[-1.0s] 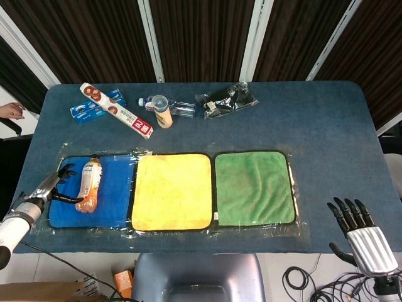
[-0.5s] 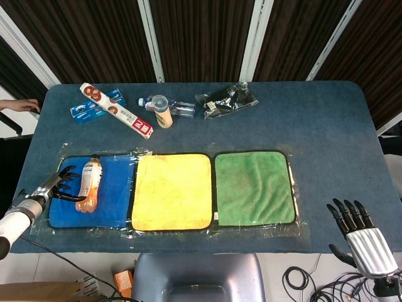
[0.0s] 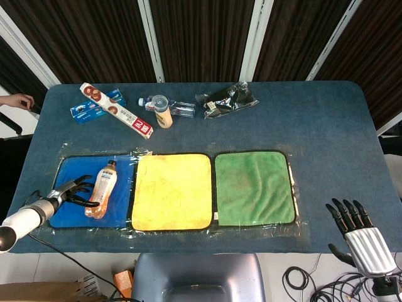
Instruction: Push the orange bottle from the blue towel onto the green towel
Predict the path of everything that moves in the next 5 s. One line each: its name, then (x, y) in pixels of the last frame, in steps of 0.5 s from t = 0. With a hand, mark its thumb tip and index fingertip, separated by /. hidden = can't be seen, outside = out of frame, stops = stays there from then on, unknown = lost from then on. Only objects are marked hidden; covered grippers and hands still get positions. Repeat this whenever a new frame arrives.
orange drink bottle: (102, 191) (110, 193) (117, 193) (135, 190) (145, 188) (151, 186) (164, 184) (179, 181) (183, 180) (196, 181) (208, 183)
left robot hand: (100, 204)/(92, 176) (103, 211)/(97, 185) (110, 218)/(107, 192) (124, 211)/(122, 186) (133, 200)/(131, 176) (140, 193)/(136, 171) (151, 193)/(149, 171) (164, 191)/(165, 168) (172, 190)/(172, 166) (186, 191)/(187, 167) (198, 192)/(199, 168)
right robot hand: (329, 244)/(326, 204) (329, 244)/(326, 204) (329, 245)/(325, 204) (329, 244)/(326, 204) (330, 244)/(326, 204) (331, 244)/(328, 203) (332, 244)/(329, 203) (334, 244)/(332, 203) (336, 244)/(335, 203) (337, 244)/(337, 202) (339, 244)/(339, 201)

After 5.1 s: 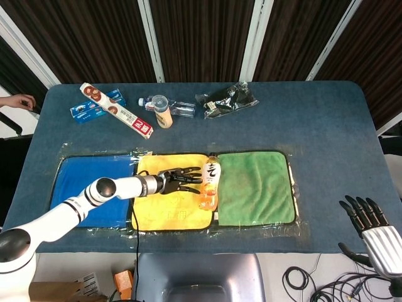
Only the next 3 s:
orange drink bottle: (210, 183) (217, 184) (229, 186) (237, 188) (245, 189) (249, 189) (249, 189)
left robot hand: (200, 193)/(201, 168) (207, 199)/(209, 174) (218, 207)/(219, 182) (227, 207)/(228, 182) (234, 202)/(235, 178) (221, 195)/(221, 166) (199, 189)/(199, 153)
human hand: (30, 109)/(35, 108) (29, 108)/(35, 107) (20, 106)/(25, 100) outside outside outside (21, 118)/(33, 115)

